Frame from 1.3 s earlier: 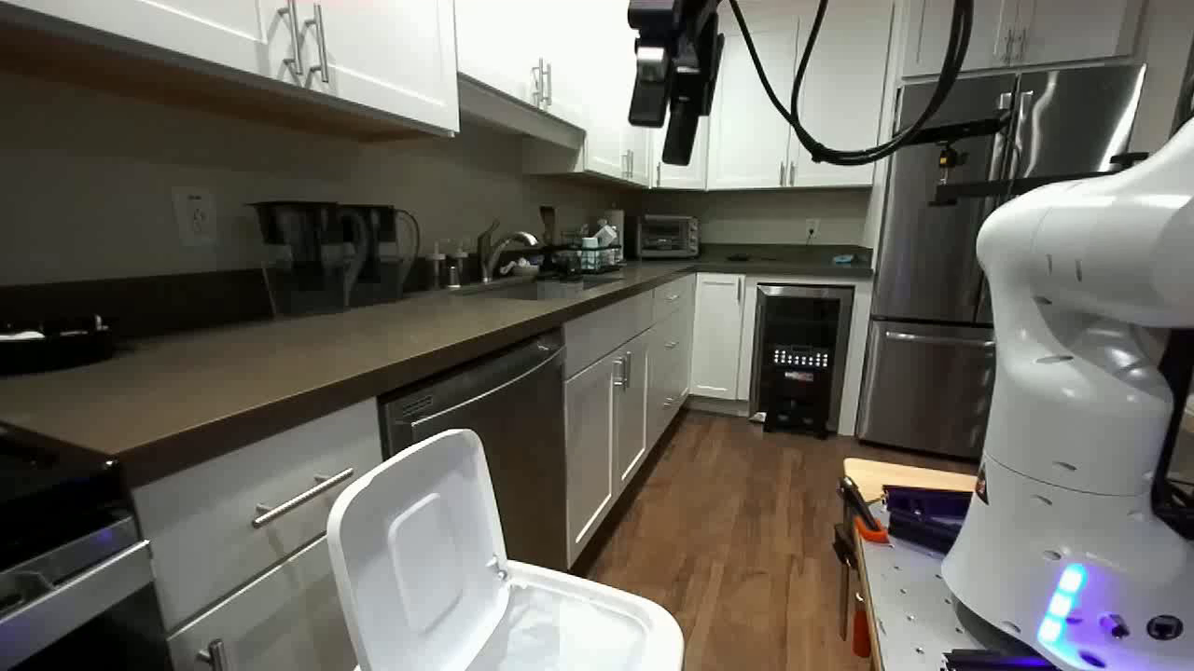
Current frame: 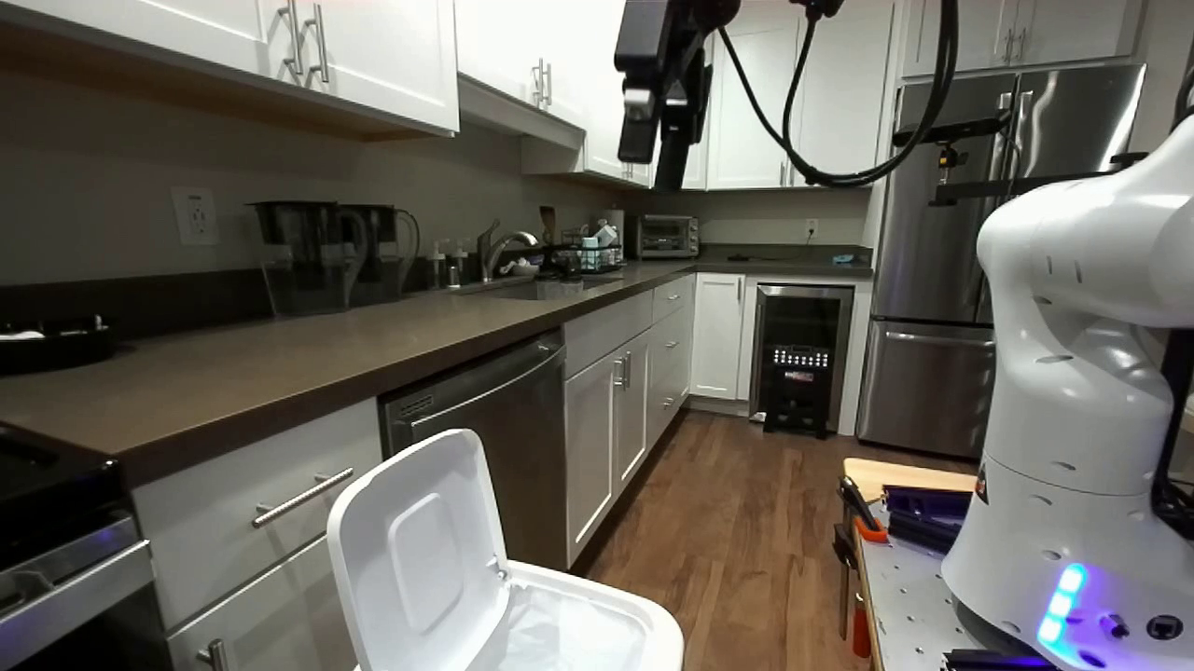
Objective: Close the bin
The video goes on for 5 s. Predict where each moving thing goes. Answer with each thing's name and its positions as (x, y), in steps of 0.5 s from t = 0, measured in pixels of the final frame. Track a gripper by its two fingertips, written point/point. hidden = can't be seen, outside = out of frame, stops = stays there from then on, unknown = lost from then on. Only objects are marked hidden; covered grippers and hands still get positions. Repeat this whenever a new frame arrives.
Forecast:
black robot gripper: (634, 160)/(666, 190) (557, 236)/(592, 247) (479, 311)/(517, 303) (407, 382)/(448, 356) (405, 385)/(445, 356) (400, 390)/(441, 356) (401, 422)/(444, 385) (398, 440)/(427, 415) (396, 450)/(408, 439) (394, 466)/(402, 458) (403, 475)/(411, 467)

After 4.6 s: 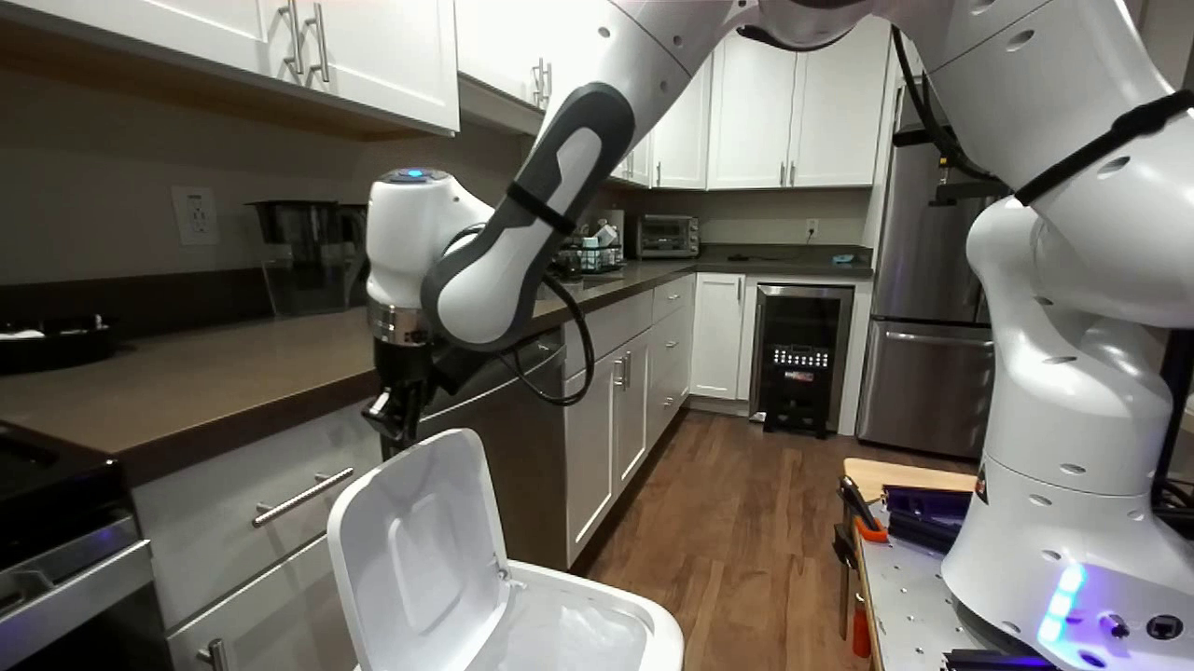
white bin lid: (424, 557) (430, 558) (437, 559) (452, 566) (470, 576) (490, 592) (513, 613) (515, 615) (520, 623) (533, 652) (535, 658)
black robot gripper: (394, 470)/(401, 462) (406, 476)/(413, 469) (418, 483)/(425, 475) (456, 483)/(464, 475) (487, 507)/(494, 500) (509, 554)/(516, 547) (528, 591)/(535, 585) (526, 599)/(534, 593) (534, 611)/(542, 606) (537, 650)/(544, 644) (536, 656)/(543, 650)

